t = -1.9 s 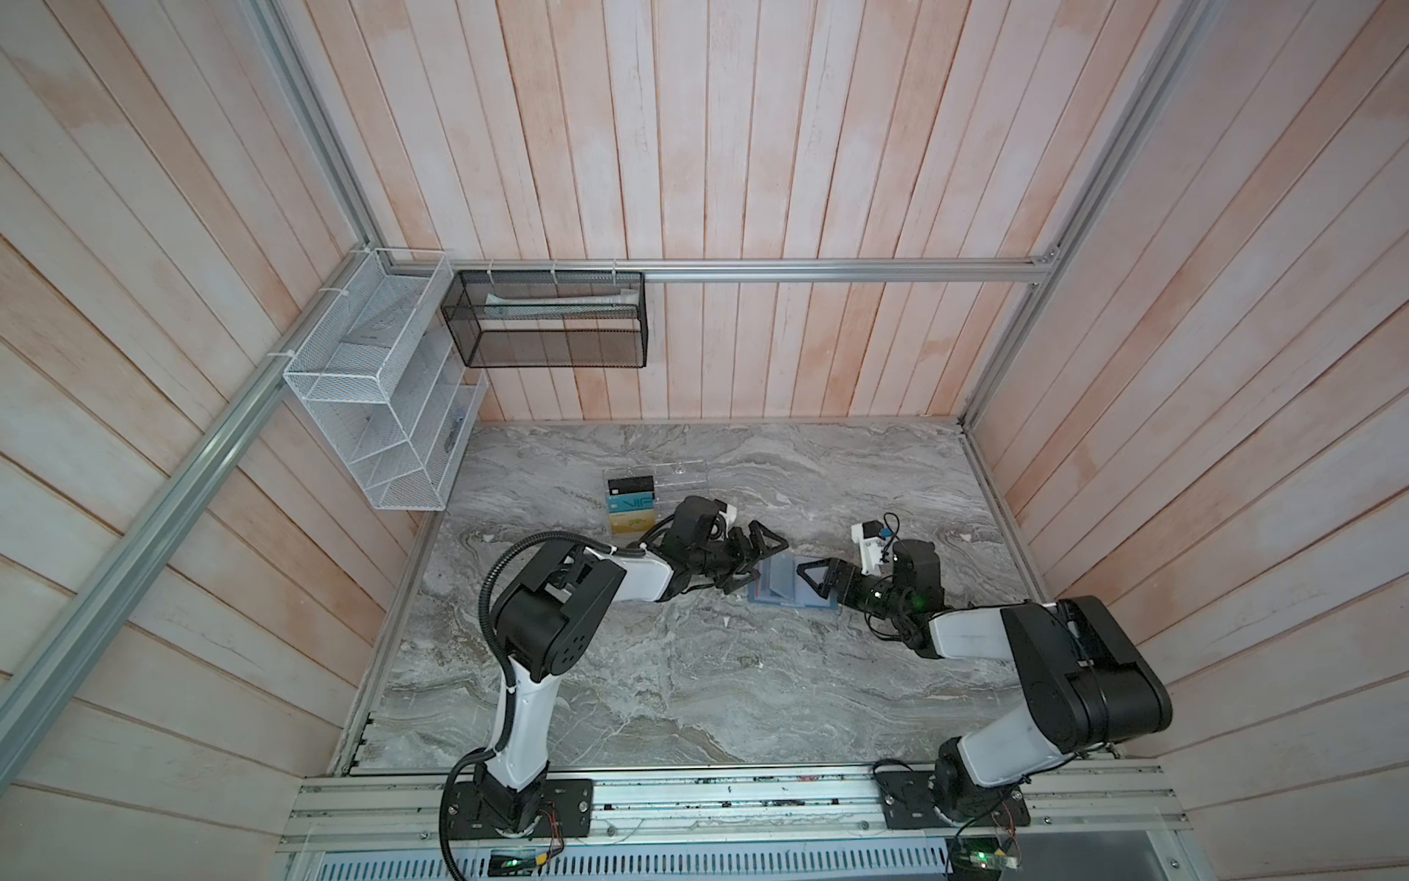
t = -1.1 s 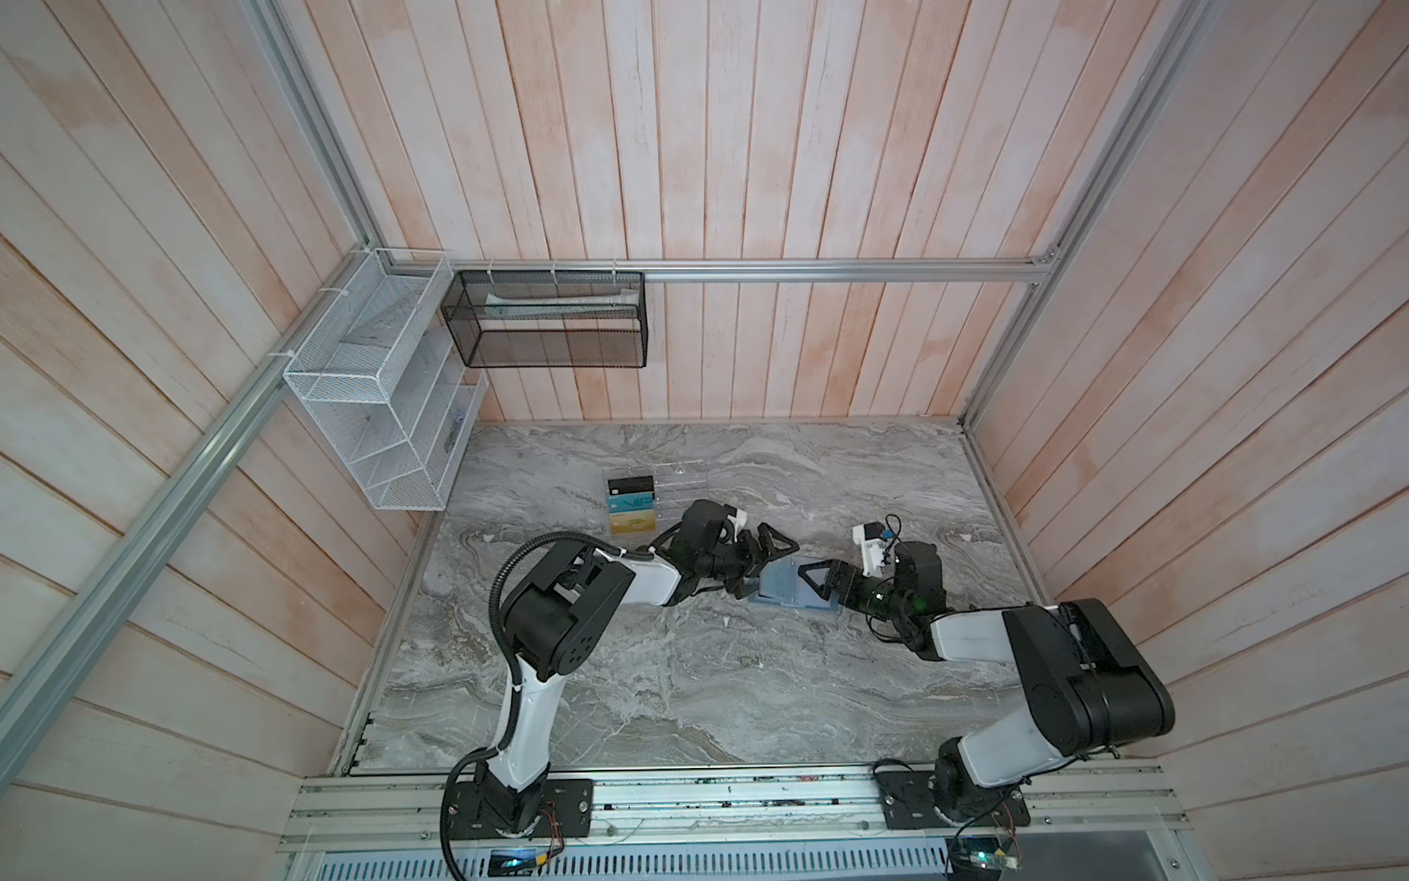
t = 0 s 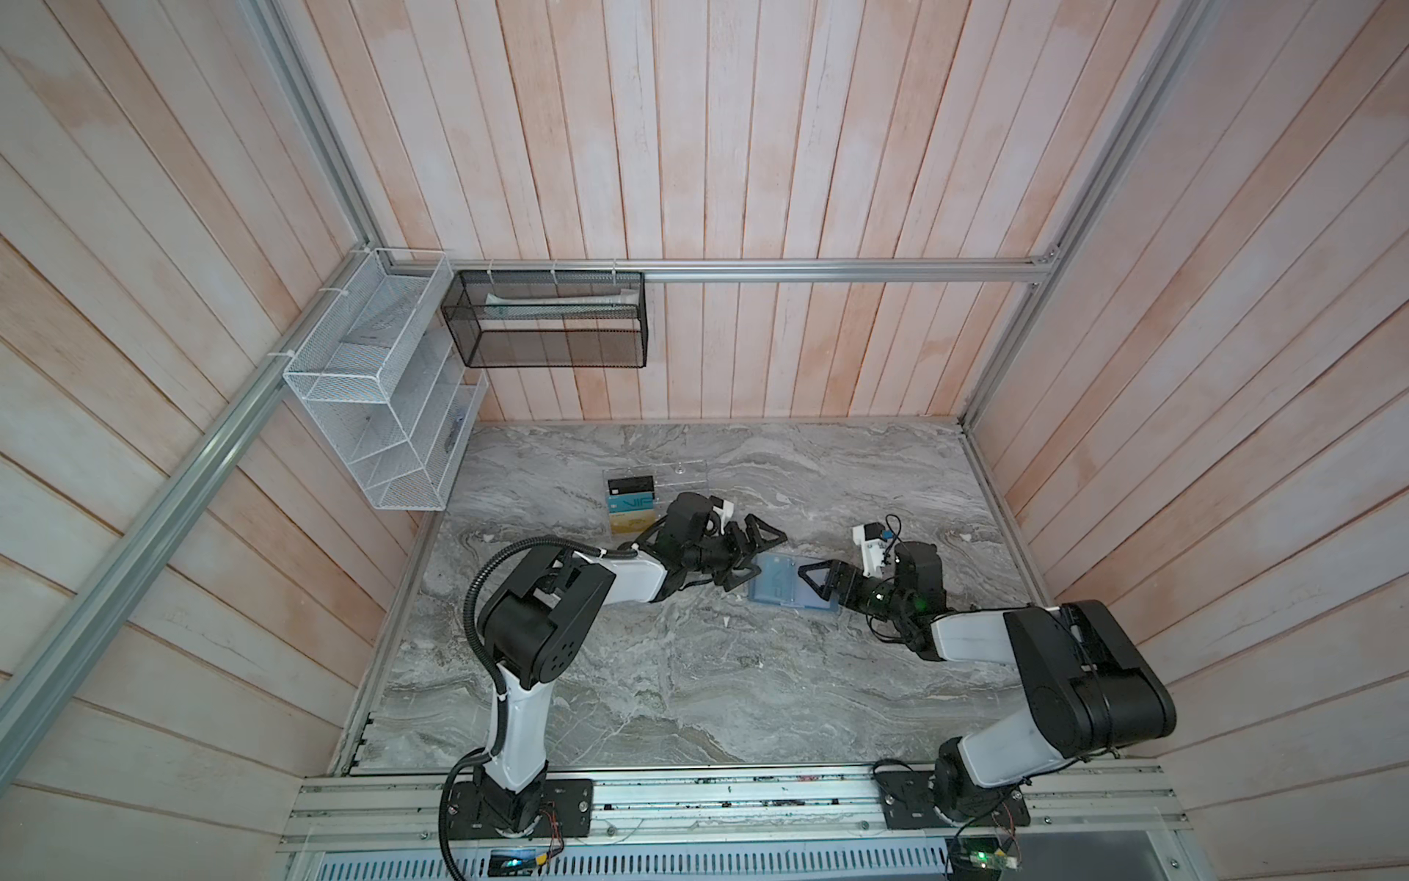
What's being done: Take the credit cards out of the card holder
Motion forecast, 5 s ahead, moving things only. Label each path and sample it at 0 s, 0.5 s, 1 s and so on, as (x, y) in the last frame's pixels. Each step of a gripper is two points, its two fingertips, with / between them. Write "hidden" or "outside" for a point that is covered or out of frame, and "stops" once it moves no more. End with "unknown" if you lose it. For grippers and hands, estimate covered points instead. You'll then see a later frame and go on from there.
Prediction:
robot's left gripper: (761, 569)/(786, 538) (757, 577)/(783, 547) (760, 577)/(787, 548) (774, 579)/(800, 548) (782, 575)/(805, 543) (796, 572)/(819, 540) (796, 572)/(819, 540) (791, 575)/(814, 543) (774, 579)/(796, 545) stops

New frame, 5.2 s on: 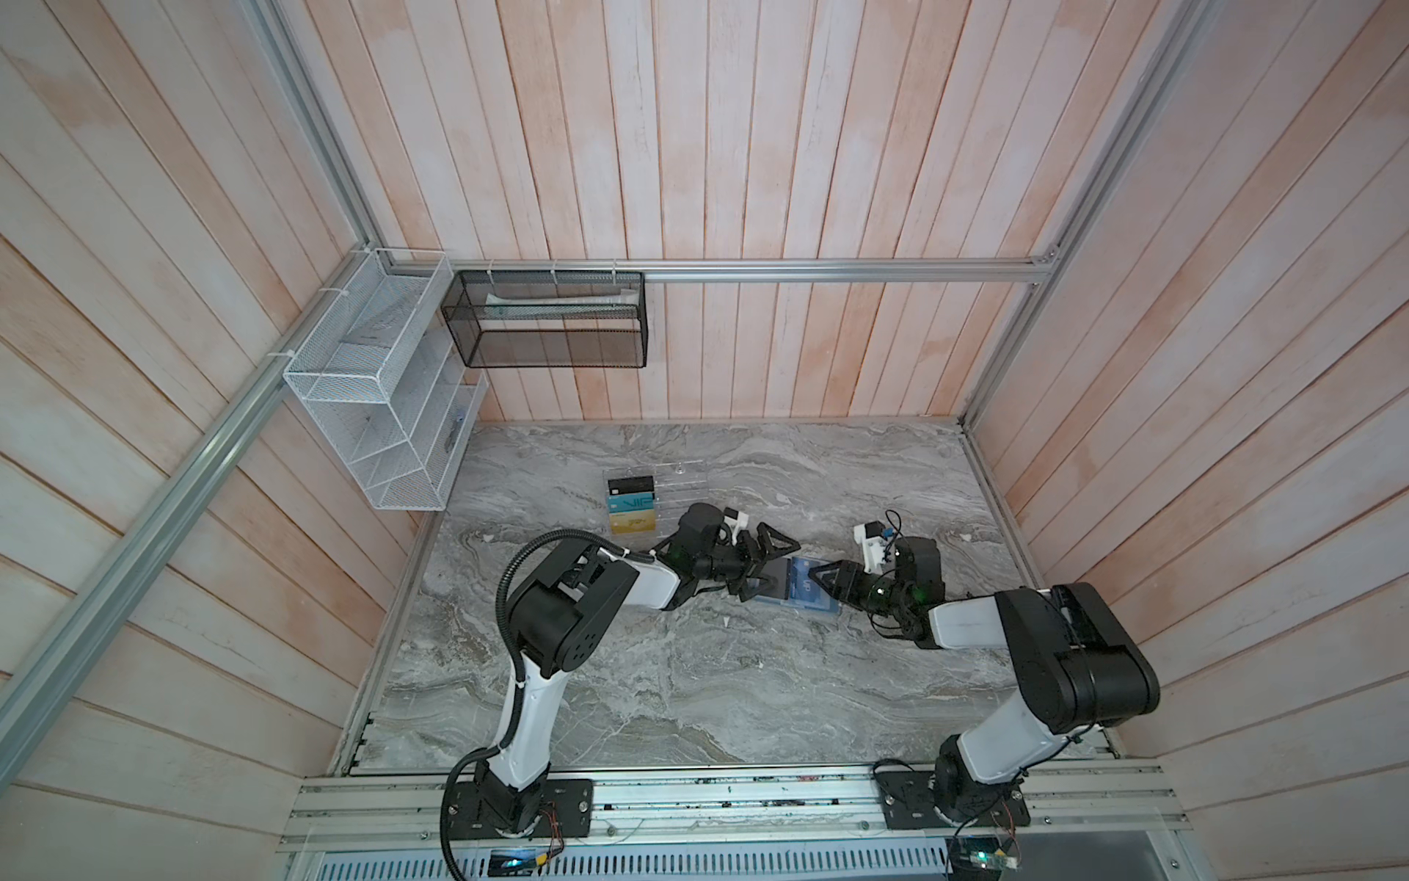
blue credit card: (808, 581) (808, 581) (808, 581) (808, 581) (808, 581) (808, 581) (806, 581) (806, 581) (806, 581) (797, 578) (784, 564)
robot's left gripper: (777, 580)/(799, 547) (783, 576)/(805, 544) (781, 575)/(807, 553) (785, 580)/(809, 561) (789, 586)/(806, 572) (792, 590)/(803, 581) (793, 590)/(798, 587) (795, 590)/(795, 589) (792, 591)/(793, 591) (785, 587)/(786, 586) (774, 572)/(776, 572)

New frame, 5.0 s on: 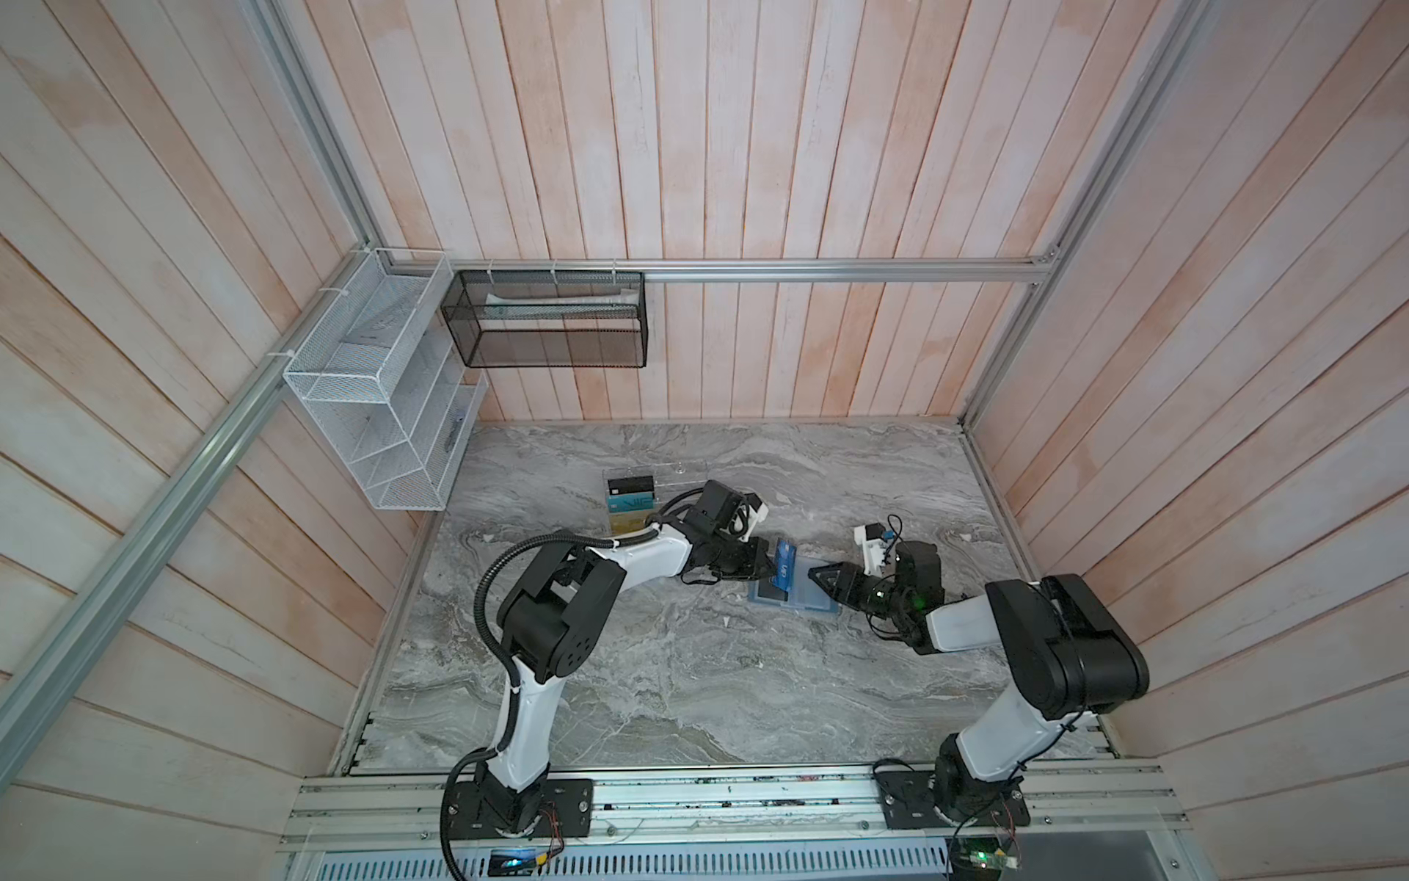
blue credit card: (784, 564) (772, 547) (760, 518) (760, 487) (757, 489) (757, 491) (755, 491) (754, 493) (755, 478) (741, 458) (701, 458)
robot's left gripper: (774, 572)/(776, 572) (762, 558)/(763, 558) (755, 532)/(755, 531) (755, 505)/(755, 505) (756, 507)/(756, 507) (756, 509)/(756, 509) (756, 512)/(756, 512) (756, 519)/(760, 510) (754, 527)/(763, 508) (722, 516)/(738, 500) (619, 505)/(636, 474)
robot's right gripper: (811, 573)/(820, 578) (810, 565)/(828, 575) (804, 534)/(822, 542) (790, 523)/(797, 528) (788, 497)/(793, 497) (778, 495)/(780, 496) (775, 494)/(775, 494) (772, 494)/(772, 494) (776, 485)/(776, 485) (766, 451)/(767, 450) (711, 454)/(711, 453)

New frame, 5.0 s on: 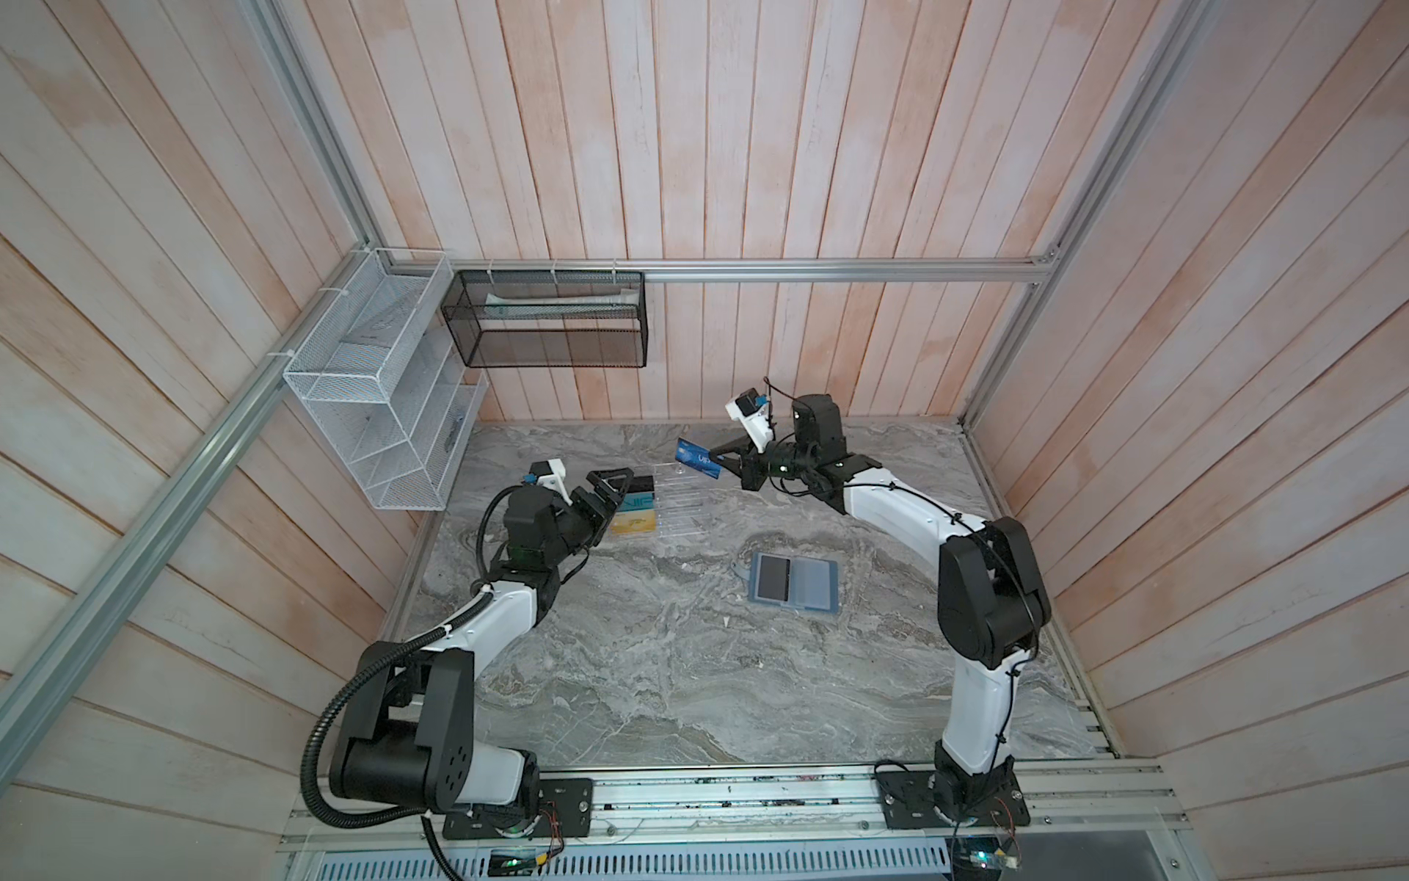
blue credit card: (698, 458) (691, 443) (706, 431) (696, 445) (687, 457) (678, 460) (670, 464) (662, 469) (654, 477) stops
robot's left gripper: (614, 504)/(632, 473) (589, 482)/(607, 447) (594, 478)/(615, 446) (603, 479)/(623, 448) (618, 479)/(639, 451) (625, 496)/(647, 467) (610, 485)/(630, 456) (610, 506)/(622, 474) stops
robot's right gripper: (709, 455)/(709, 455) (698, 440)/(699, 439) (716, 423)/(716, 423) (699, 441)/(700, 440) (698, 458)/(699, 458) (707, 468)/(707, 468) (690, 459)/(691, 459) (655, 455)/(655, 454) (653, 474)/(653, 473) stops

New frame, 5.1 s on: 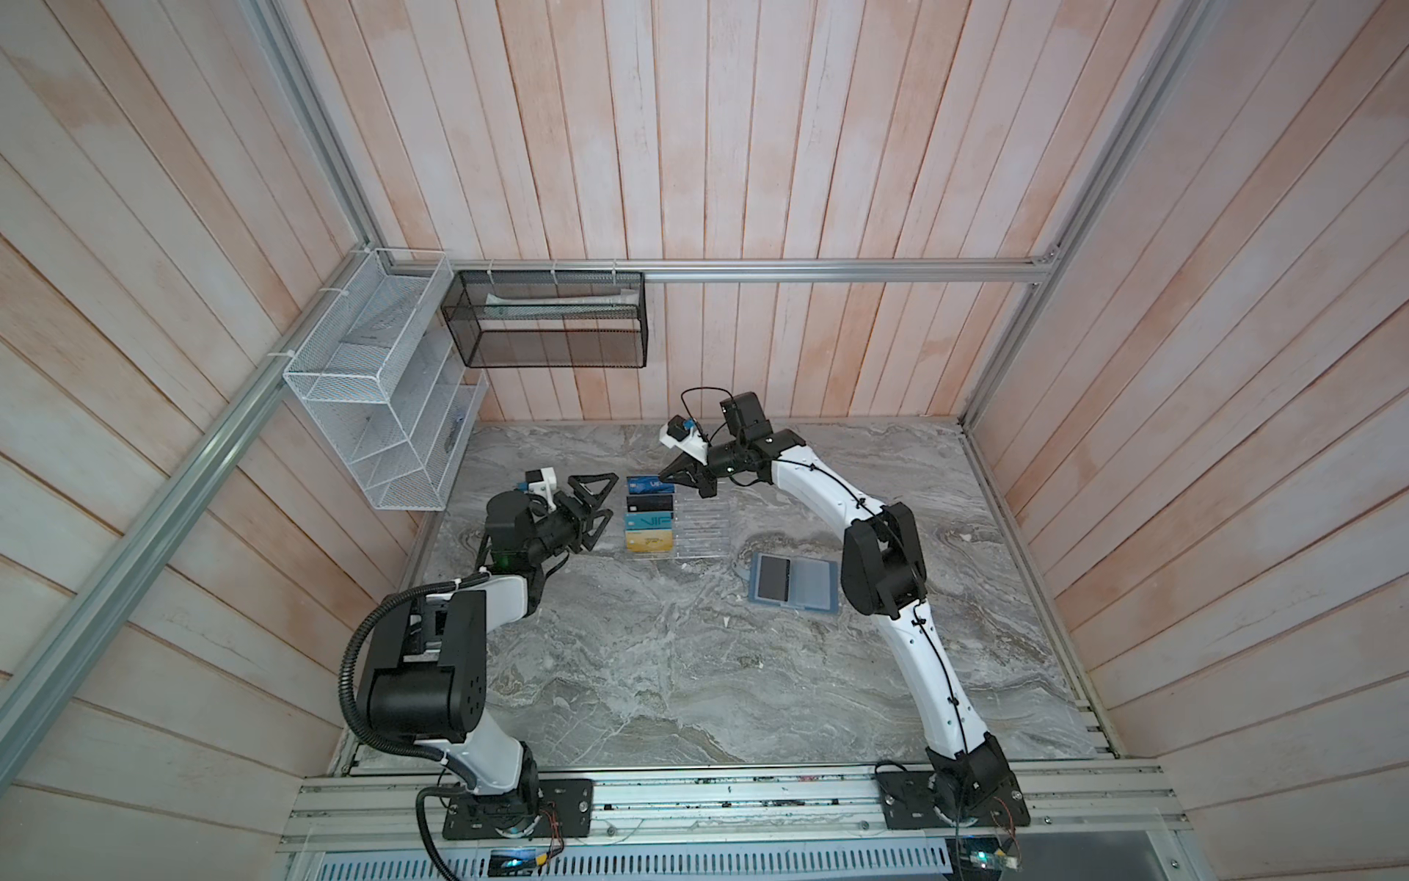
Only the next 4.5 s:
robot's left gripper: (610, 510)/(616, 477) (611, 511)/(616, 478) (611, 510)/(616, 477) (612, 511)/(616, 478) (612, 512)/(616, 478) (616, 509)/(621, 476) (611, 505)/(624, 474) (596, 494)/(618, 468) (525, 497)/(573, 478) (487, 542)/(544, 525)
robot's right gripper: (658, 479)/(658, 478) (658, 482)/(658, 480) (656, 482)/(657, 478) (647, 484)/(648, 481) (645, 477)/(646, 472) (650, 485)/(652, 476) (674, 453)/(685, 423) (727, 453)/(756, 417) (829, 467)/(879, 464) (909, 532)/(967, 547)

